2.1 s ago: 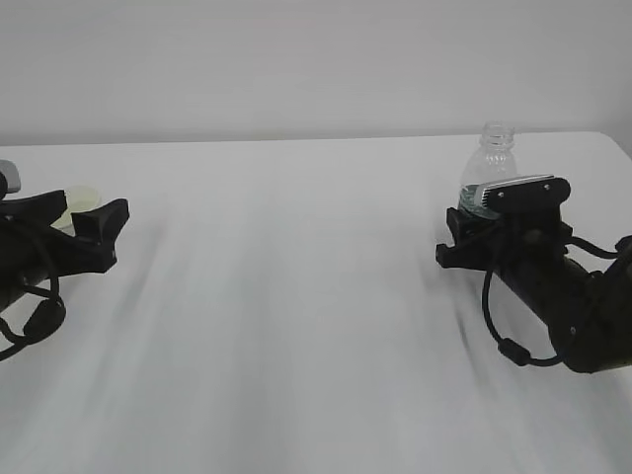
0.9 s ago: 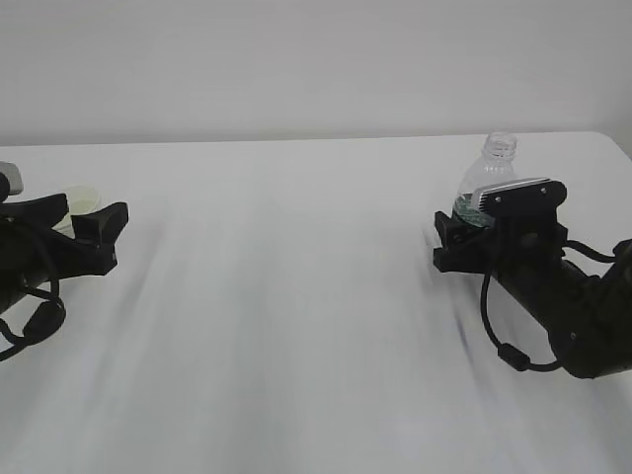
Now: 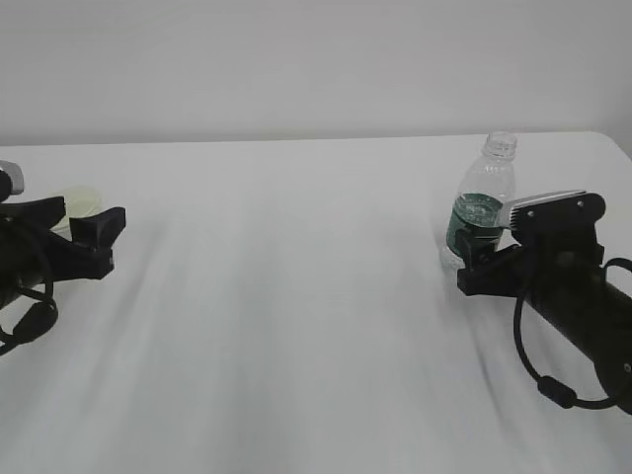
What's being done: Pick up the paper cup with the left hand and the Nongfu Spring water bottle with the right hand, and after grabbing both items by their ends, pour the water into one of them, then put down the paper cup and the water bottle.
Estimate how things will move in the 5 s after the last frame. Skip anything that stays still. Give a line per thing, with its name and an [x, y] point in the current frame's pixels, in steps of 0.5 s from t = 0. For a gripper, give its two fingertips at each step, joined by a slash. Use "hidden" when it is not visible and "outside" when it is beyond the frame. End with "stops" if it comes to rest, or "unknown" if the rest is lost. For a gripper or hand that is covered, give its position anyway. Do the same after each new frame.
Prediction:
robot's left gripper: [70, 207]/[119, 215] [41, 191]/[93, 197] outside/[54, 164] outside/[31, 157] outside outside outside outside outside stops
robot's right gripper: [462, 240]/[511, 229] [480, 232]/[533, 219] [499, 230]/[556, 217] [513, 210]/[573, 197] [528, 187]/[591, 174] [546, 176]/[612, 163] [569, 166]/outside [604, 159]/outside outside outside outside

